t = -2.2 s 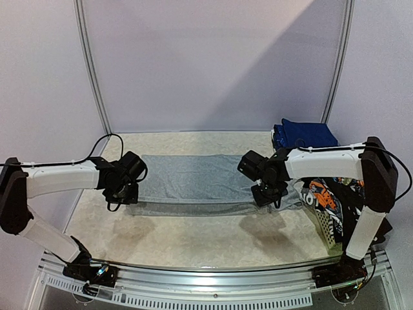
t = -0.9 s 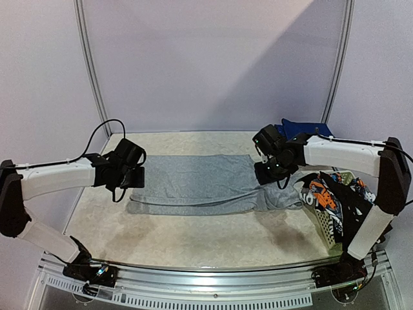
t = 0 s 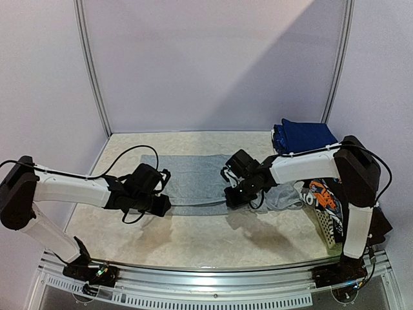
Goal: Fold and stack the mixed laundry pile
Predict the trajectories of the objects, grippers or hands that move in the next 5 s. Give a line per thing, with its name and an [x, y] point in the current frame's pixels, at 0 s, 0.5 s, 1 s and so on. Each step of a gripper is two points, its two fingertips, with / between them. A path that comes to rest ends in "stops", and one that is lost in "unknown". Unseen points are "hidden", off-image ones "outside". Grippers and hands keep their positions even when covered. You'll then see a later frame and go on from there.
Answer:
gray T-shirt: [212, 187] [212, 187] [212, 187] [212, 187] [212, 187] [212, 187] [212, 188] [212, 196] [212, 196] [212, 196] [212, 202]
robot's left gripper: [164, 205]/[170, 207] [178, 205]/[183, 207] [193, 205]/[198, 207] [182, 198]/[187, 201] [159, 201]/[165, 203] [147, 210]/[153, 211] [146, 212]/[152, 213] [140, 222]/[146, 223] [134, 208]/[141, 209] [136, 215]/[141, 216] [130, 223]/[136, 223]
robot's right gripper: [227, 204]/[230, 203] [227, 200]/[229, 199] [230, 195]/[233, 194] [230, 194]/[233, 193] [241, 193]/[245, 192] [252, 208]/[257, 207] [255, 211]/[260, 210] [259, 222]/[265, 221] [254, 202]/[260, 201] [256, 211]/[261, 209] [260, 219]/[266, 218]

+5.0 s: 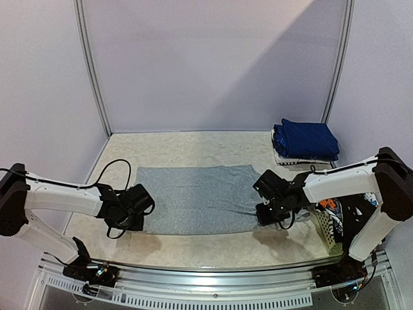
robot's left gripper: [130, 223]/[136, 223] [128, 184]/[138, 184] [126, 171]/[141, 170] [131, 165]/[143, 164] [133, 165]/[144, 164] [135, 164]/[146, 162] [135, 167]/[142, 167] [137, 167]/[142, 167] [141, 167]/[141, 167] stops
robot's right gripper: [260, 219]/[266, 218] [250, 176]/[268, 174] [251, 156]/[263, 158] [246, 164]/[257, 165] [248, 165]/[252, 166] [250, 166]/[250, 166] [250, 167]/[250, 167] [250, 167]/[250, 167] [250, 167]/[250, 167] [251, 166]/[251, 166] [255, 165]/[255, 165]

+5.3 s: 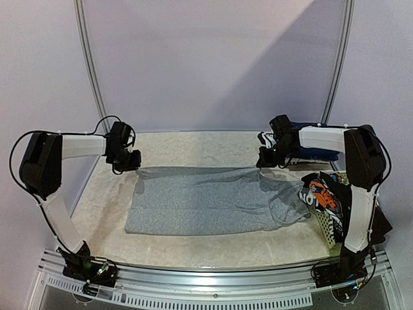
robot's left gripper: [138, 167]/[138, 167] [132, 172]/[132, 172] [131, 181]/[131, 181] [130, 187]/[130, 187] [130, 195]/[131, 195] [130, 178]/[139, 177] [141, 190]/[148, 190] [133, 189]/[140, 190] [143, 180]/[153, 181] [152, 191]/[162, 193] [148, 195]/[157, 196]
robot's right gripper: [258, 166]/[258, 166] [255, 168]/[255, 168] [260, 177]/[260, 177] [261, 185]/[261, 185] [260, 192]/[264, 192] [251, 175]/[258, 175] [251, 187]/[256, 187] [258, 184]/[263, 183] [248, 179]/[255, 177] [246, 196]/[254, 195] [229, 181]/[235, 181]

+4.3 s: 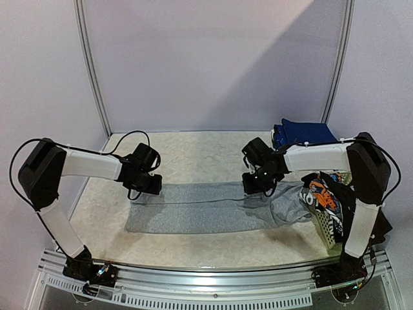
gray T-shirt: [216, 207] [216, 205] [203, 200] [205, 201] [208, 204] [210, 205] [212, 204] [215, 198] [219, 187] stops
robot's left gripper: [151, 187]/[161, 189] [151, 192]/[160, 193] [148, 204]/[157, 204] [183, 222]/[192, 222] [179, 225]/[190, 225] [148, 203]/[173, 208] [153, 199]/[175, 207] [165, 206]/[185, 213] [168, 212]/[185, 218] [165, 219]/[174, 222] [175, 221]/[177, 222]
robot's right gripper: [246, 190]/[253, 189] [240, 190]/[247, 189] [210, 170]/[216, 170] [212, 166]/[217, 167] [217, 159]/[223, 160] [234, 158]/[247, 158] [231, 170]/[242, 171] [233, 152]/[242, 154] [239, 146]/[248, 149] [226, 143]/[237, 146] [232, 176]/[248, 176]

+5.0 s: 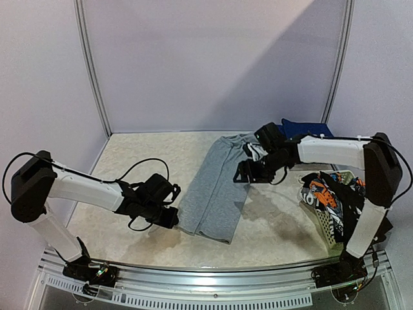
gray T-shirt: [219, 187] [220, 189] [220, 191] [221, 191] [221, 192] [224, 194] [226, 195] [228, 186] [230, 179] [230, 175] [230, 173]
robot's left gripper: [176, 222]/[178, 222] [180, 224]/[181, 224] [179, 233]/[179, 233] [178, 232]/[178, 232] [178, 232]/[179, 232] [182, 238]/[182, 238] [186, 238]/[187, 238] [194, 215]/[195, 215] [198, 188]/[199, 188] [203, 168]/[203, 168] [206, 166]/[207, 166]
robot's right gripper: [233, 181]/[249, 182] [232, 230]/[247, 231] [230, 240]/[240, 241] [232, 246]/[241, 247] [236, 247]/[239, 247] [242, 251]/[243, 251] [251, 250]/[251, 250] [253, 224]/[253, 224] [255, 197]/[255, 197] [259, 176]/[259, 176] [257, 173]/[257, 173]

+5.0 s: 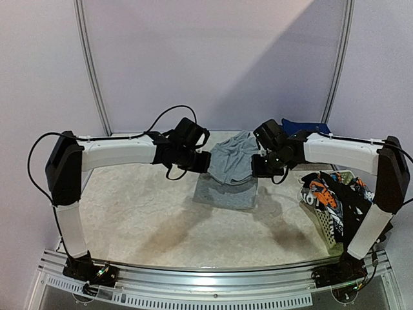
robot's left gripper: [206, 166]/[207, 166] [206, 168]/[206, 168] [207, 168]/[207, 168] [198, 159]/[206, 158] [185, 165]/[197, 164] [191, 184]/[201, 185] [193, 192]/[201, 193] [188, 194]/[199, 196] [190, 195]/[198, 196] [192, 196]/[197, 197] [195, 202]/[195, 202]
robot's right gripper: [257, 173]/[257, 173] [254, 172]/[255, 172] [253, 172]/[255, 172] [249, 153]/[260, 156] [232, 164]/[239, 165] [223, 176]/[227, 177] [223, 170]/[227, 170] [234, 165]/[246, 166] [243, 193]/[251, 194] [245, 204]/[250, 204] [252, 205]/[259, 206]

